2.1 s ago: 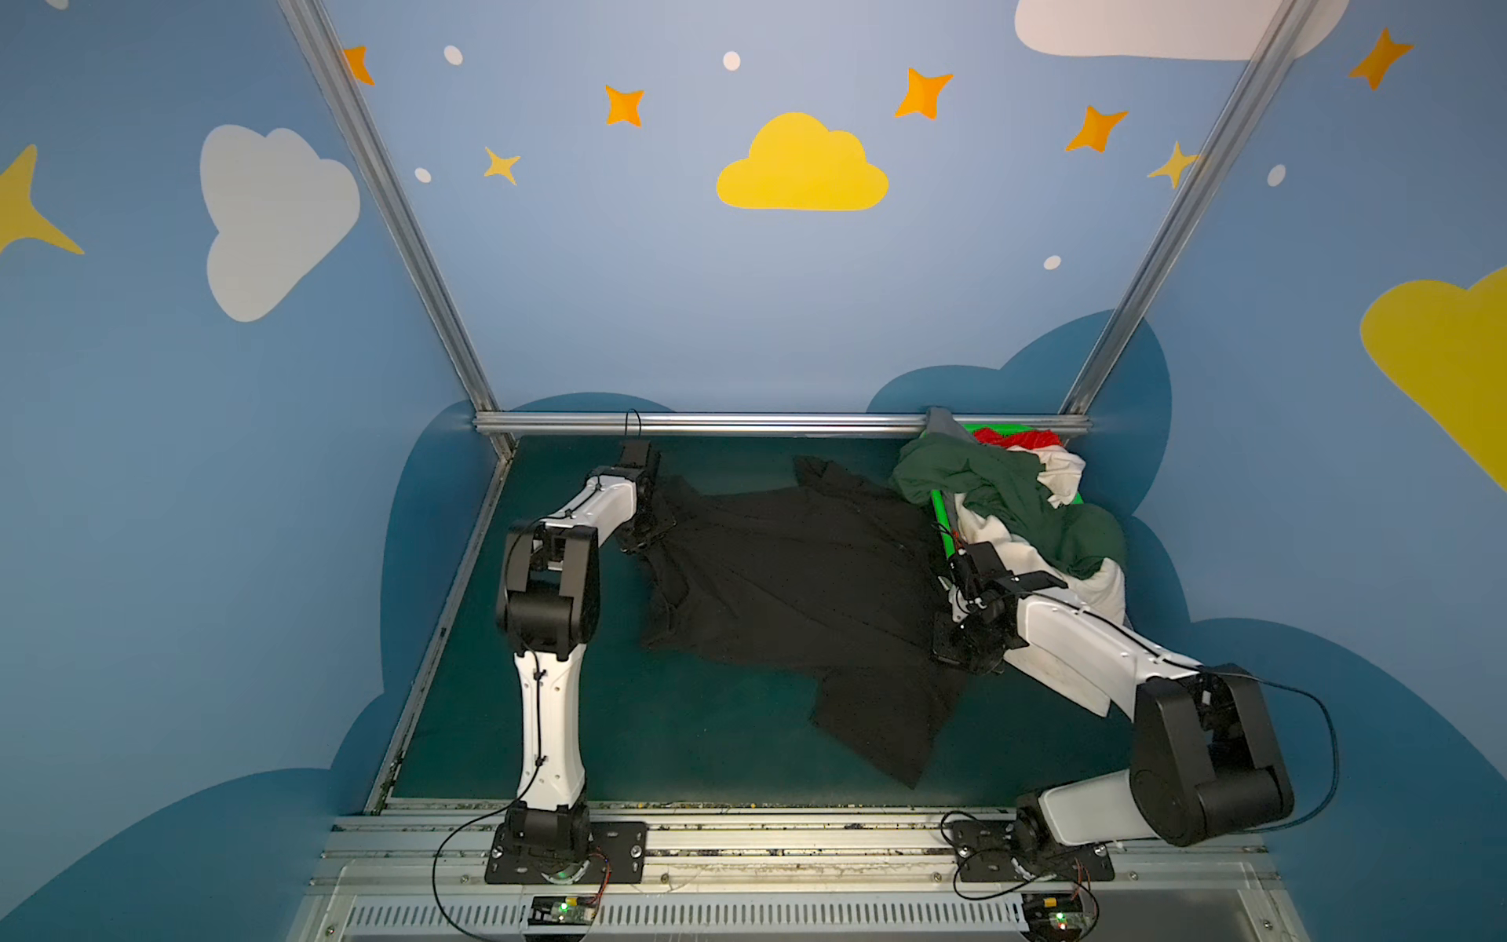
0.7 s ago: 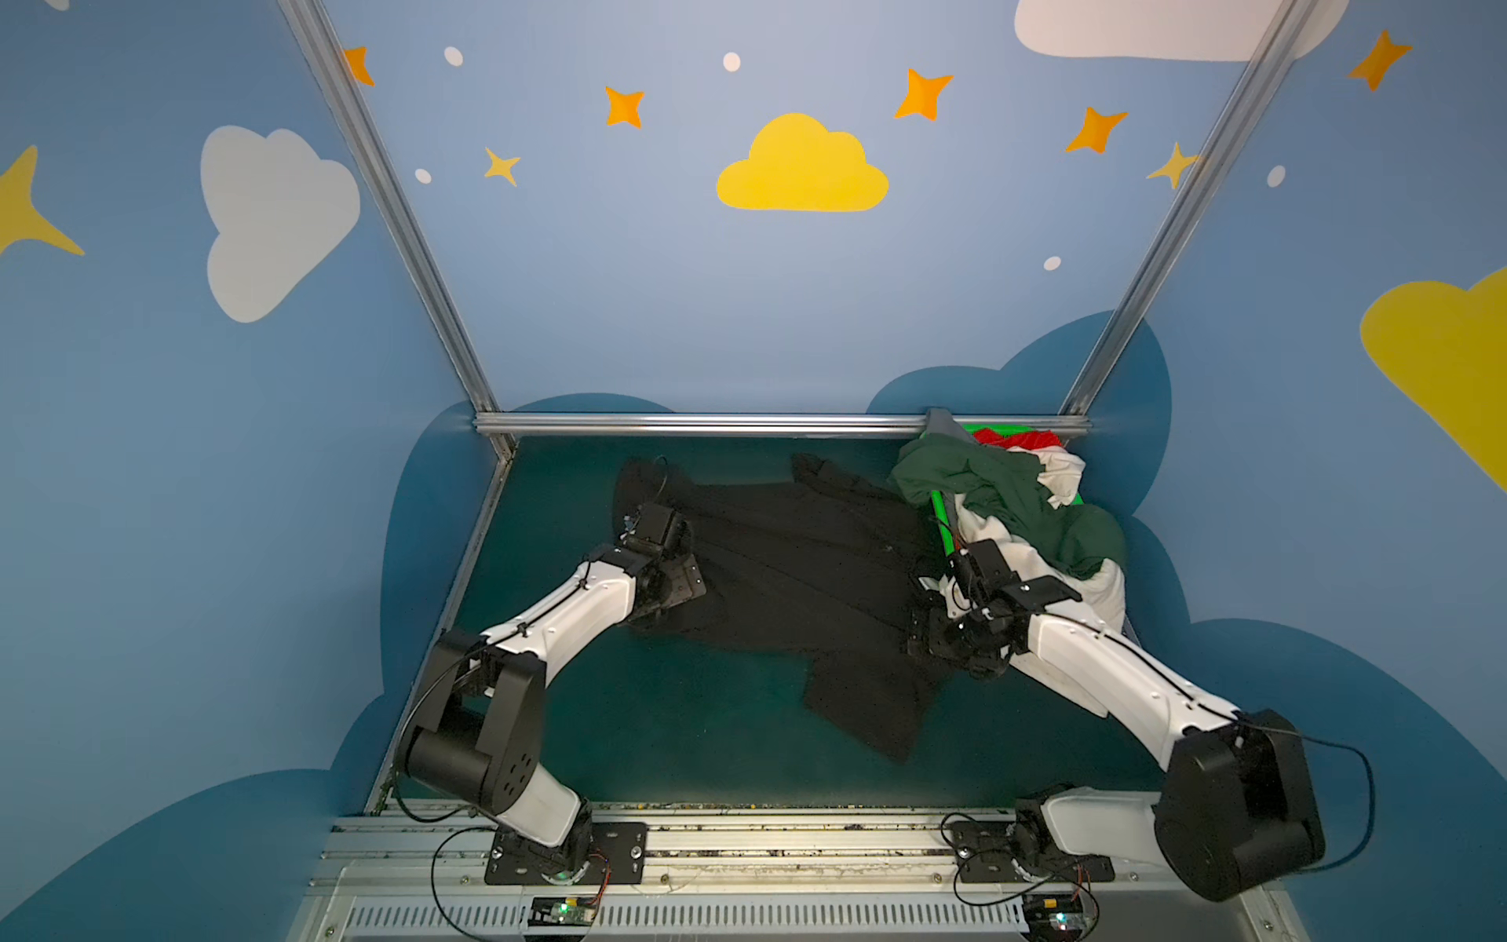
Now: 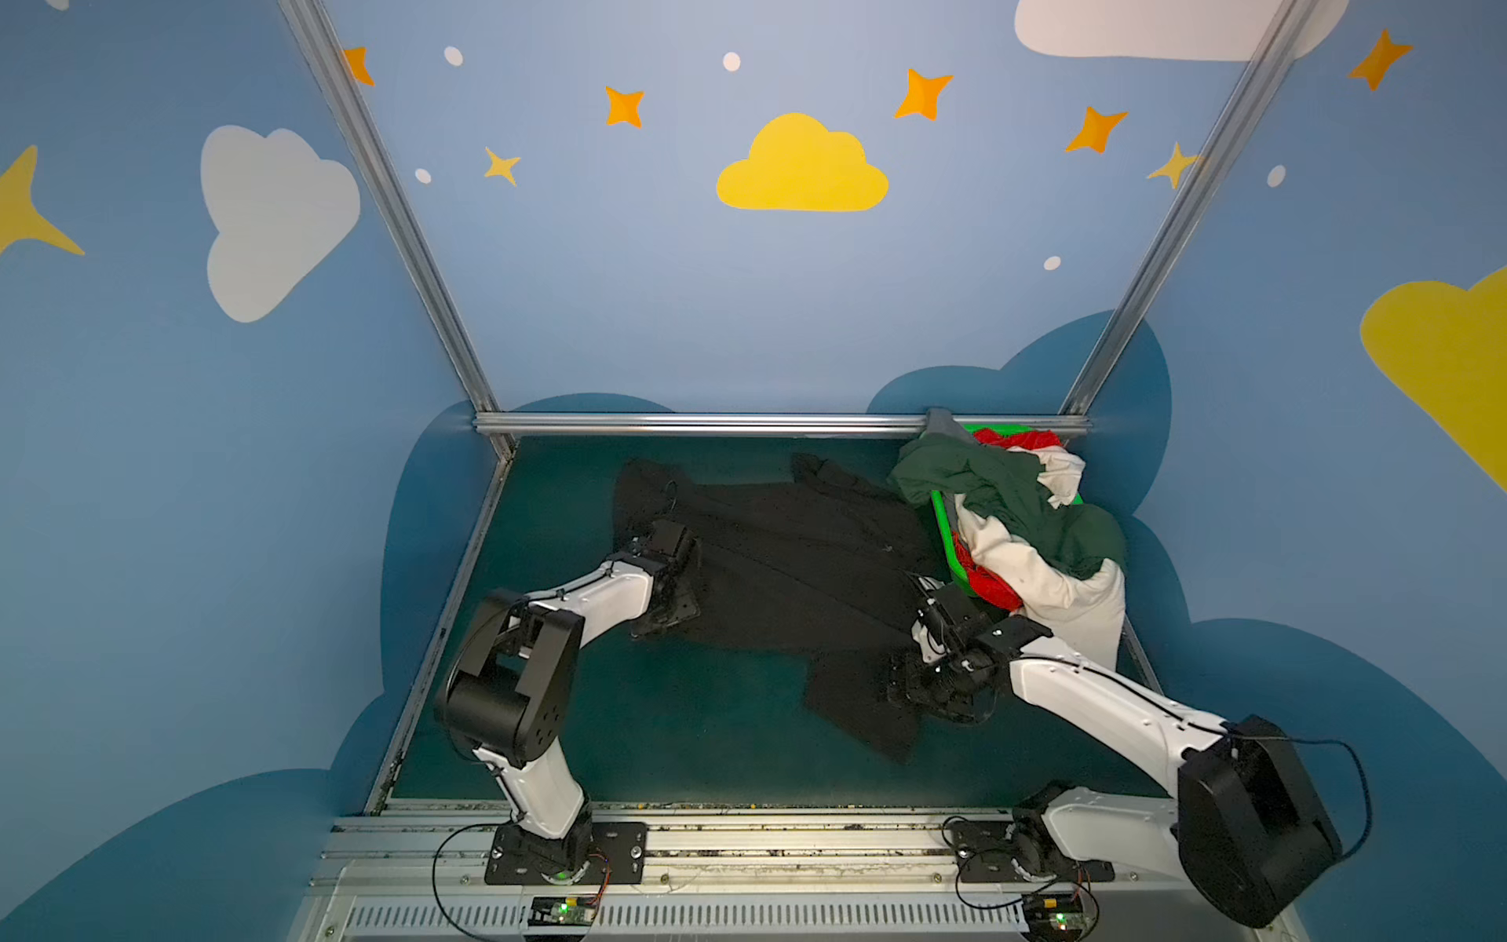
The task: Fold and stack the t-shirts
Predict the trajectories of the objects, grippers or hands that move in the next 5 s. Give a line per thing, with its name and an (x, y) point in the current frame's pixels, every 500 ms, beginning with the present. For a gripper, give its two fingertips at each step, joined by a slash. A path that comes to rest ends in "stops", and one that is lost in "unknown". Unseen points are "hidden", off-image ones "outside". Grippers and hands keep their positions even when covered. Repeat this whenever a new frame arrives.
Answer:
black t-shirt: (801, 582) (795, 587) (791, 589) (791, 589) (791, 589) (789, 590) (785, 592) (774, 596) (763, 601) (744, 619) (744, 619)
left gripper: (662, 631)/(697, 612) (651, 642)/(686, 623) (642, 646)/(674, 626) (639, 643)/(665, 624) (639, 642)/(653, 628) (634, 640)/(647, 627) (629, 641)/(640, 632) (611, 665)/(620, 655) (593, 688)/(600, 678) (574, 702)/(584, 683) (591, 615)/(617, 586)
right gripper: (892, 702)/(900, 664) (879, 700)/(888, 666) (884, 706)/(890, 679) (888, 709)/(893, 690) (891, 710)/(896, 696) (892, 716)/(897, 704) (892, 724)/(897, 712) (887, 729)/(892, 717) (883, 735)/(888, 723) (857, 723)/(862, 692) (826, 539)/(831, 504)

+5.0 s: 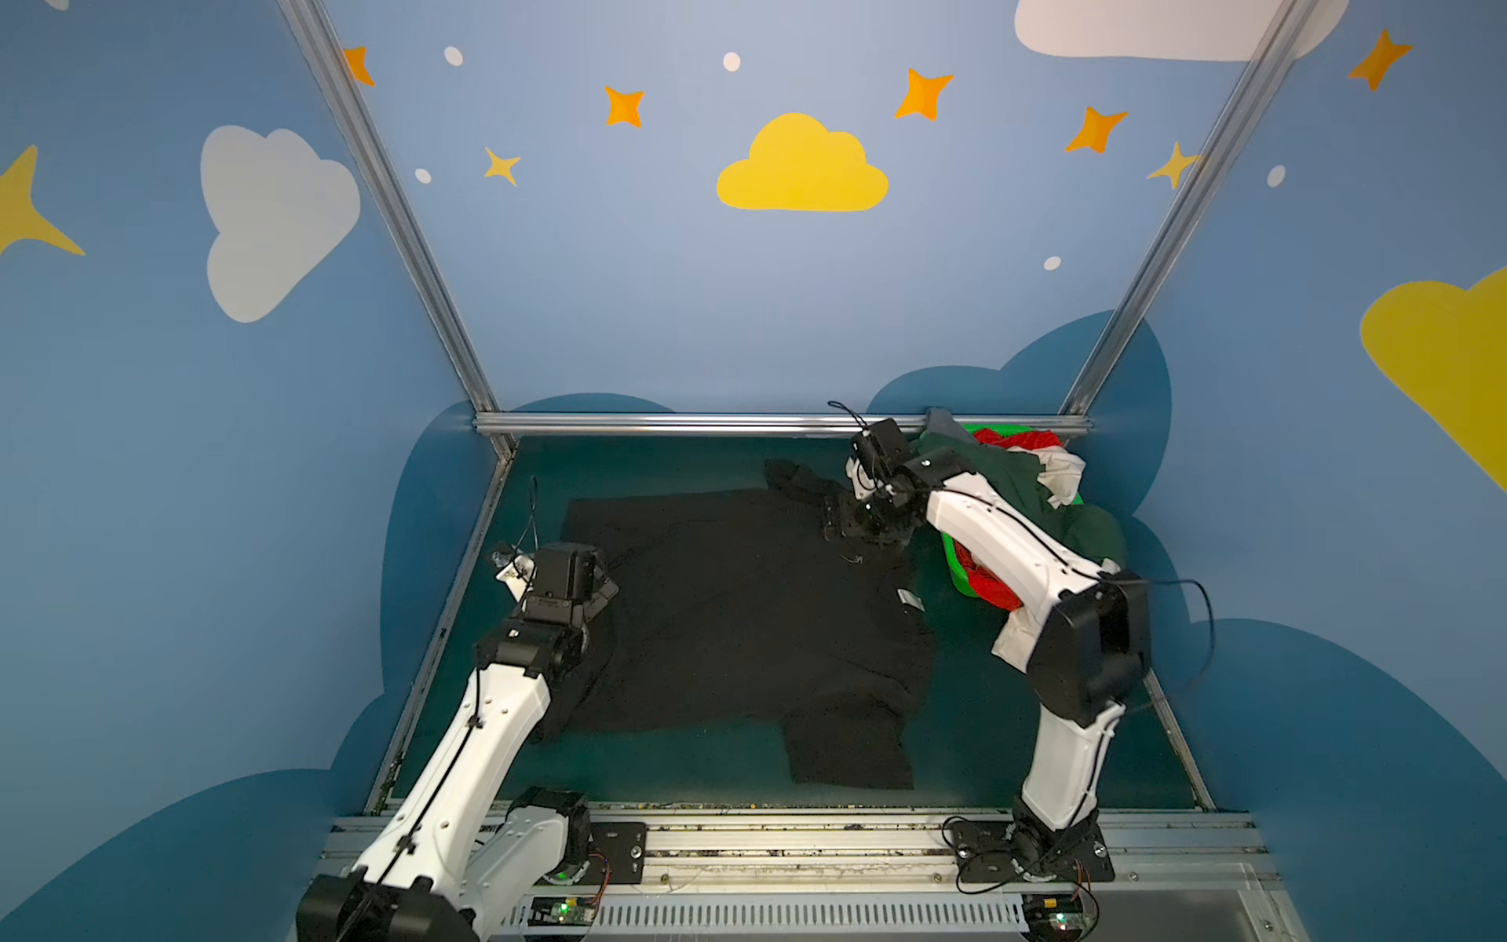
left gripper: (591, 615)/(617, 586) (611, 588)/(643, 556) (621, 585)/(655, 552) (622, 586)/(655, 553) (614, 578)/(646, 546) (599, 553)/(629, 523) (584, 528)/(611, 500) (577, 515)/(600, 492) (577, 514)/(595, 496) stops
right gripper: (826, 539)/(831, 504) (822, 504)/(827, 480) (819, 502)/(824, 480) (829, 503)/(833, 485) (839, 504)/(841, 492) (842, 512)/(844, 498) (844, 519)/(846, 504) (847, 523)/(849, 507) (850, 523)/(852, 509) (854, 518)/(856, 506) (865, 483)/(868, 473)

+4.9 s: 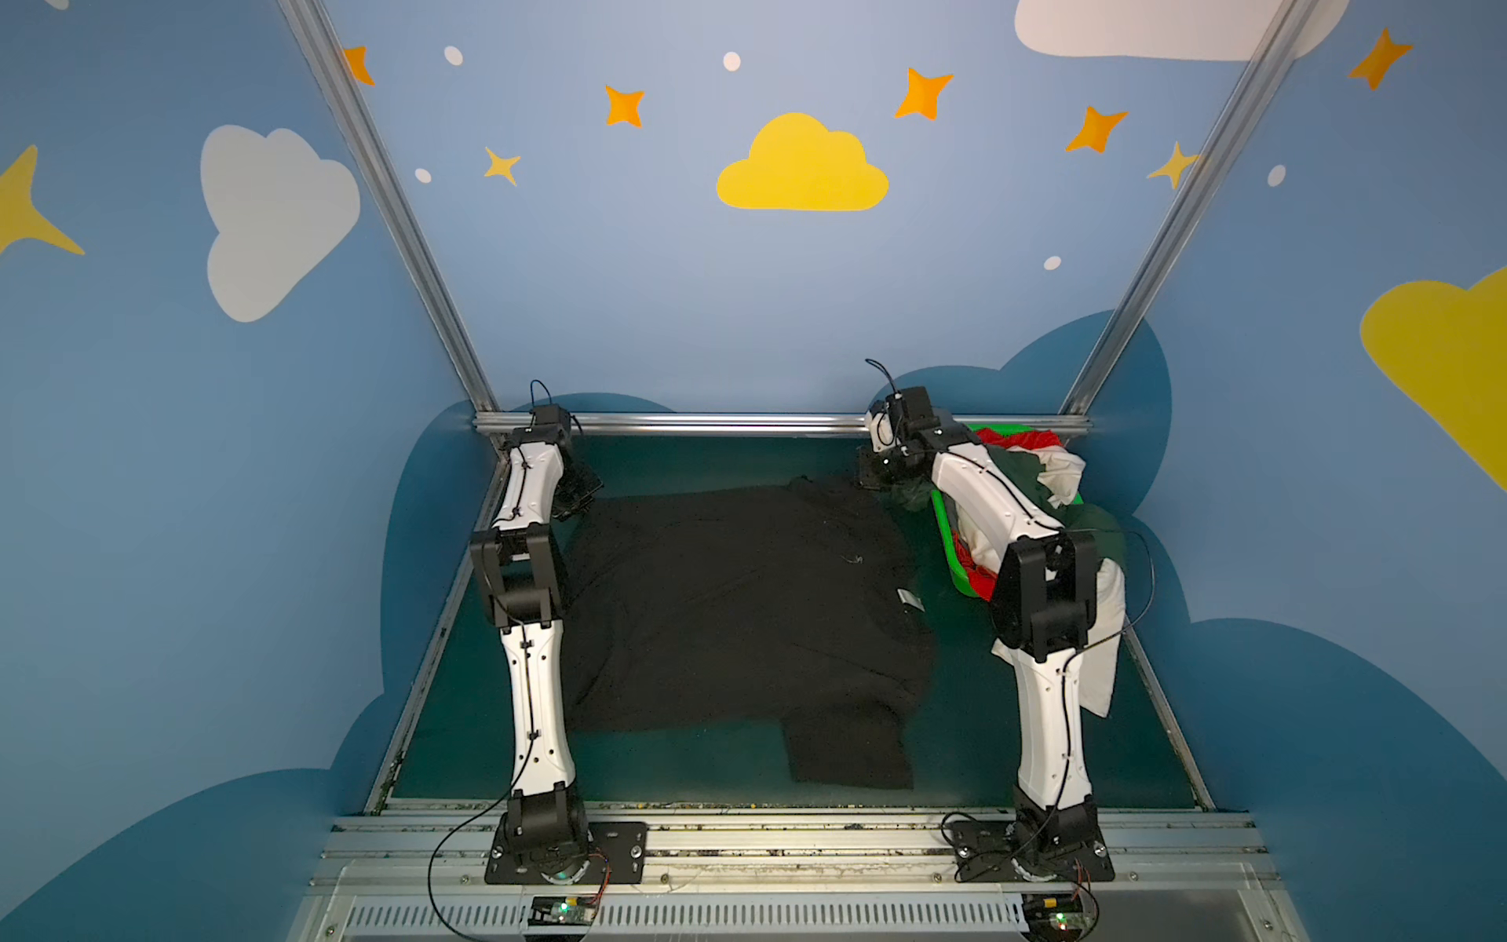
left gripper: (579, 506)/(586, 499) (572, 476)/(579, 469) (580, 504)/(588, 497) (585, 530)/(592, 523) (591, 543)/(598, 536) (592, 539)/(599, 532) (594, 509)/(601, 502) (596, 497)/(603, 490) (592, 522)/(600, 515) (587, 545)/(599, 534) (579, 572)/(600, 554)
right gripper: (864, 485)/(867, 476) (874, 466)/(876, 457) (883, 489)/(886, 480) (892, 508)/(894, 499) (896, 525)/(899, 516) (900, 530)/(902, 520) (892, 512)/(895, 503) (888, 502)/(890, 492) (899, 527)/(901, 518) (904, 550)/(906, 538) (901, 579)/(903, 556)

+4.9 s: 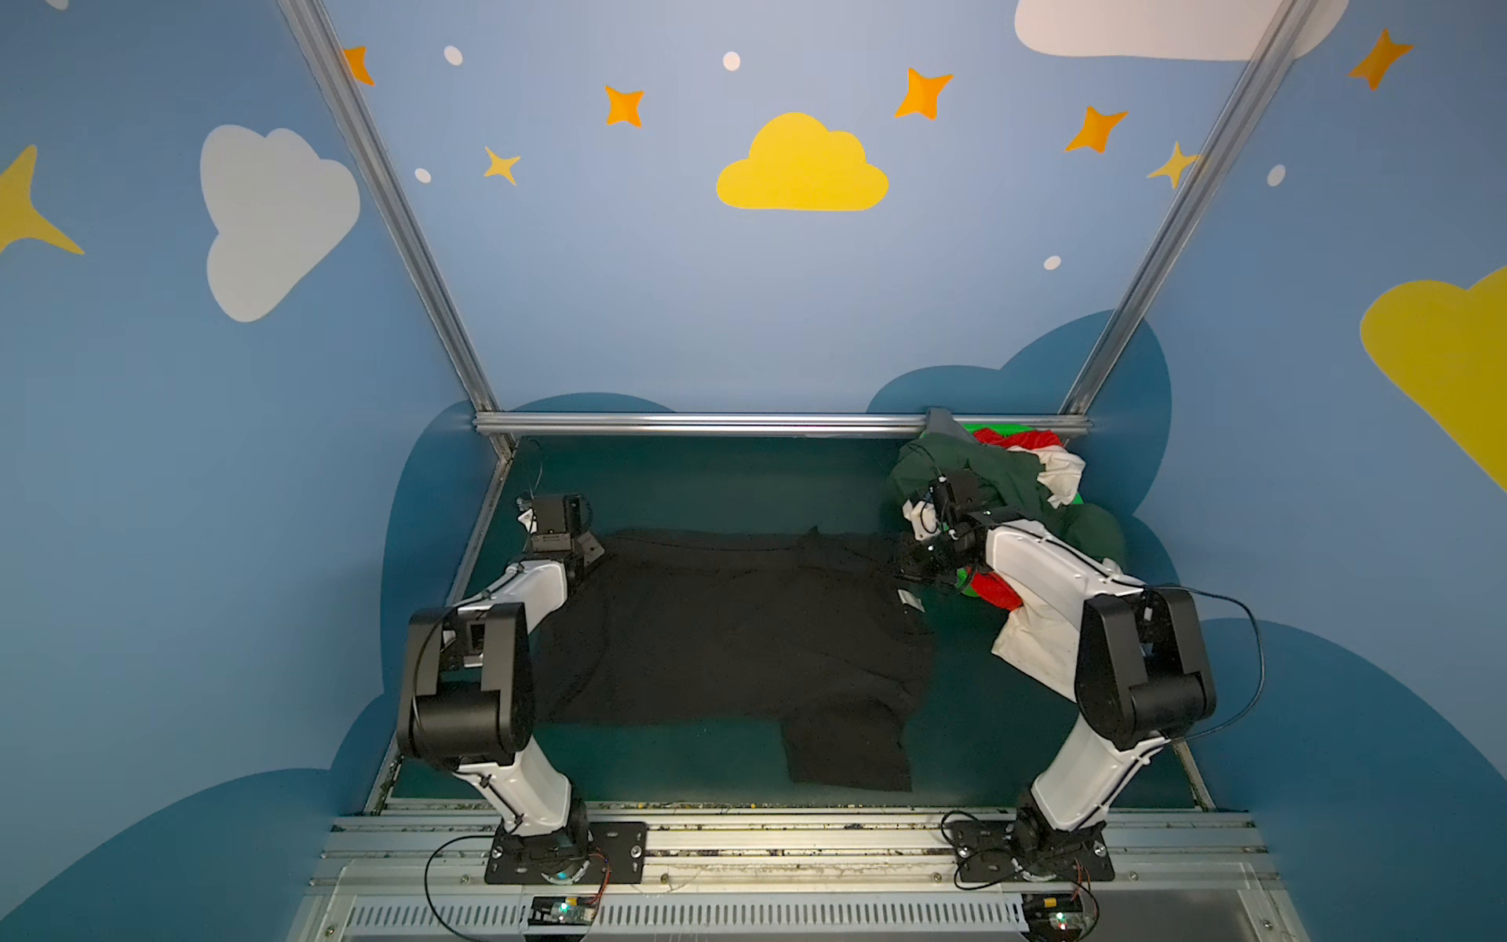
left gripper: (582, 568)/(603, 551) (574, 585)/(594, 561) (584, 579)/(611, 549) (586, 591)/(619, 554) stops
right gripper: (902, 575)/(904, 553) (891, 586)/(894, 558) (847, 539)/(854, 508) (812, 535)/(818, 505) (808, 537)/(813, 508) (805, 539)/(808, 511) (798, 532)/(801, 506) (799, 540)/(799, 516) (806, 547)/(804, 528) (810, 551)/(808, 537) (812, 568)/(810, 553)

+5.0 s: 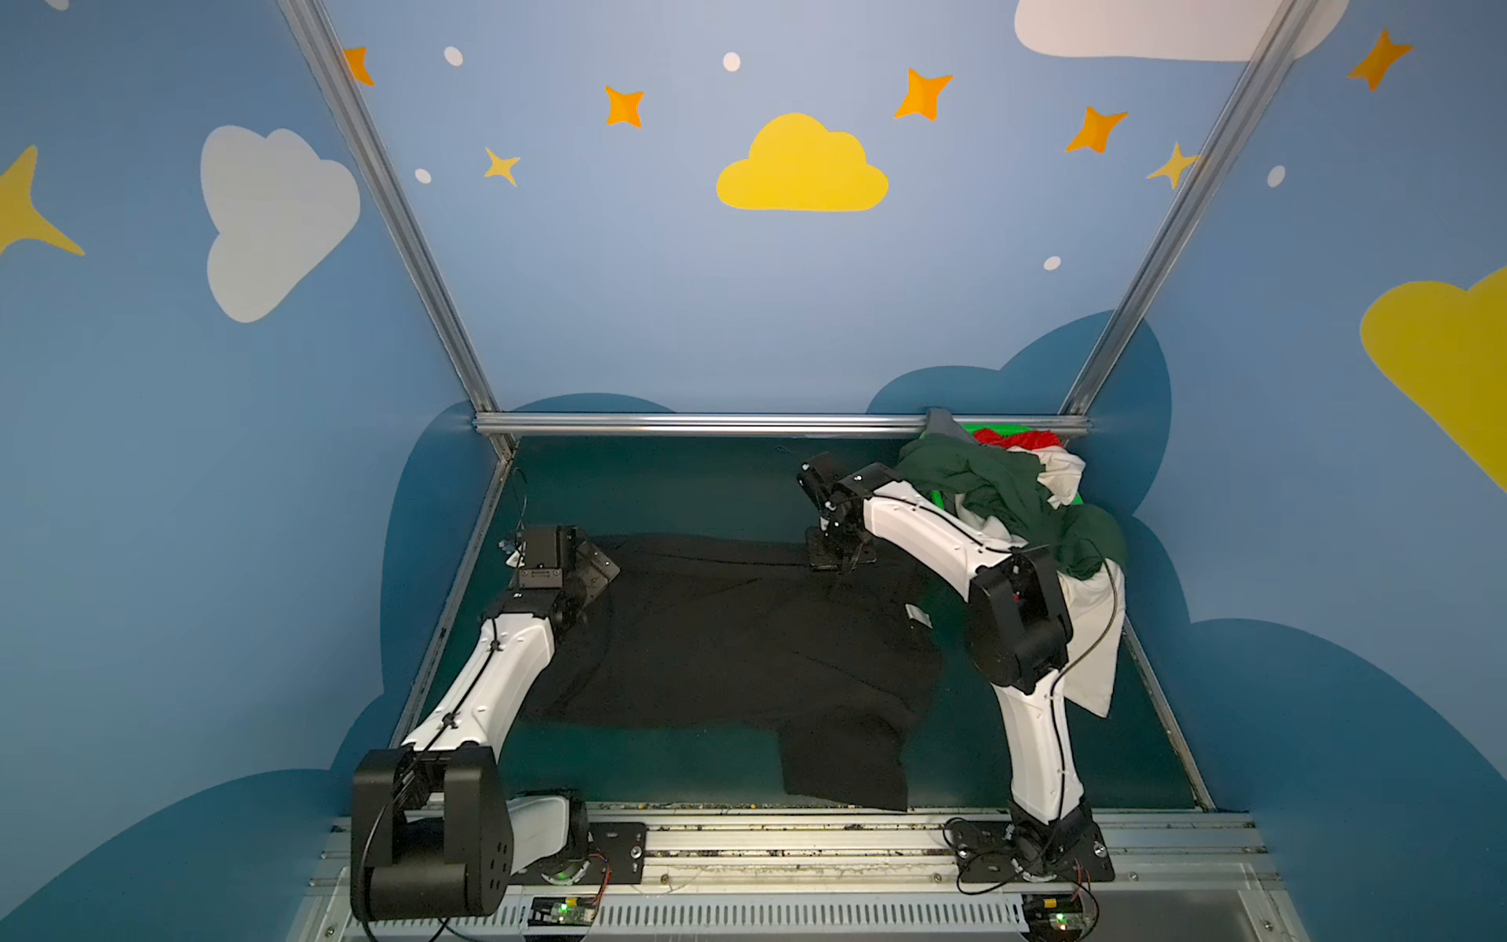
left gripper: (586, 603)/(619, 568) (586, 603)/(622, 568) (655, 591)/(686, 558) (724, 579)/(751, 549) (779, 570)/(803, 542) (772, 572)/(798, 544) (756, 572)/(783, 544) (736, 571)/(764, 546) (716, 571)/(745, 547) (688, 573)/(720, 550) (634, 588)/(668, 559)
right gripper: (812, 568)/(810, 553) (805, 603)/(805, 582) (831, 588)/(831, 566) (857, 573)/(857, 550) (878, 563)/(878, 539) (872, 573)/(872, 547) (867, 581)/(867, 551) (871, 599)/(870, 565) (875, 617)/(873, 578) (872, 634)/(870, 592) (843, 649)/(839, 610)

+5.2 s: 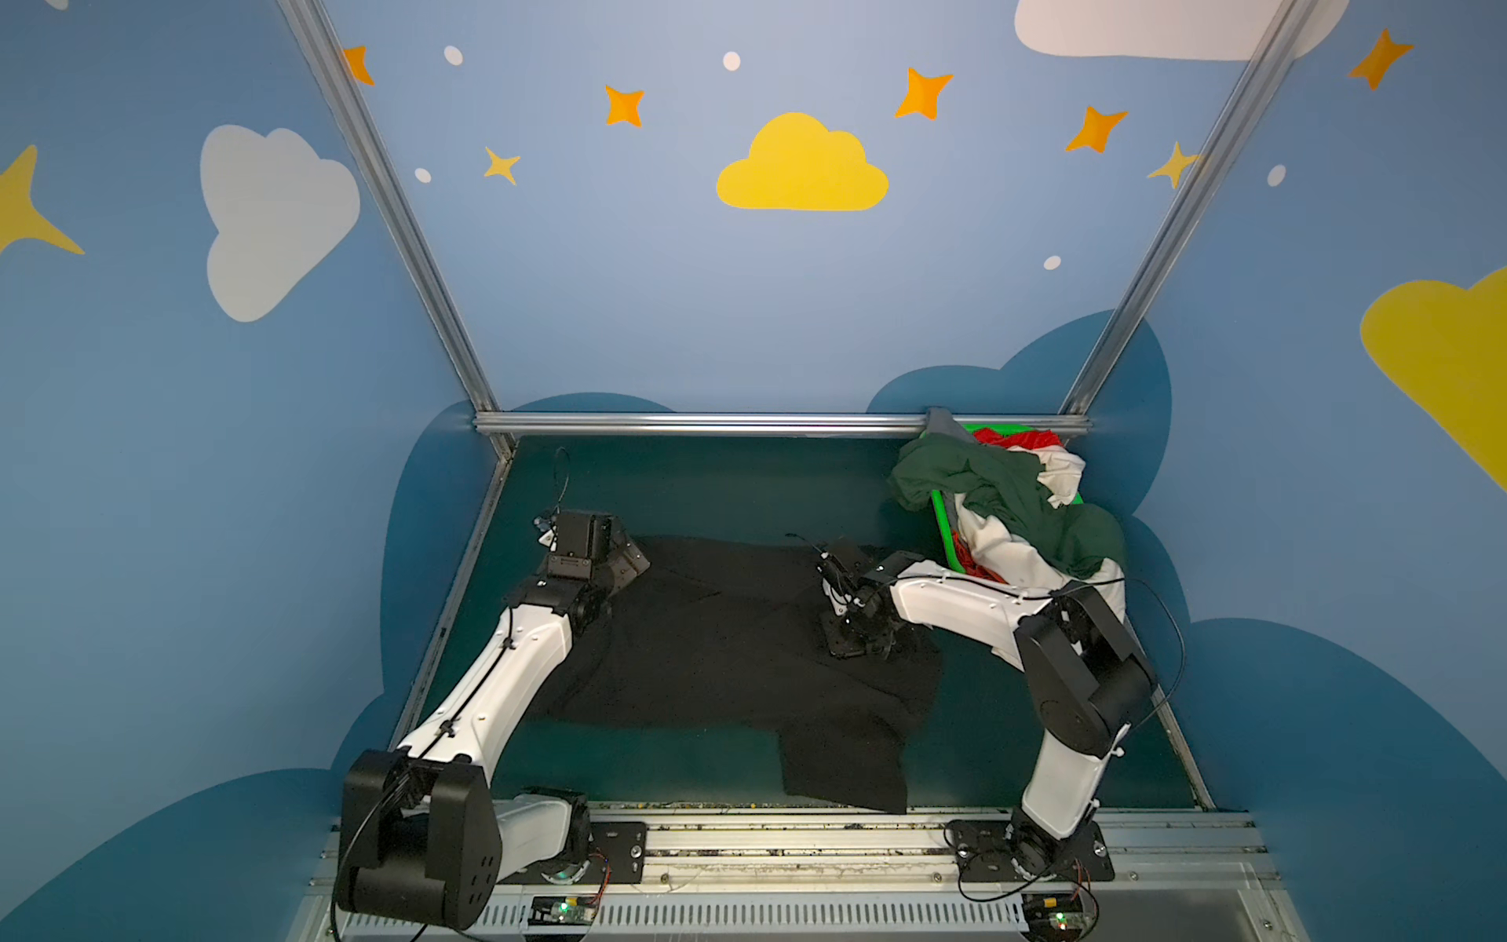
left gripper: (612, 593)/(648, 563) (589, 598)/(625, 559) (563, 601)/(598, 553) (560, 592)/(594, 540) (560, 591)/(591, 541) (559, 585)/(590, 538) (558, 578)/(589, 535) (559, 588)/(593, 544) (567, 589)/(592, 553) (573, 569)/(585, 552) (582, 536)/(591, 528)
right gripper: (831, 655)/(826, 617) (839, 631)/(839, 597) (857, 596)/(864, 568) (857, 600)/(864, 575) (859, 601)/(864, 583) stops

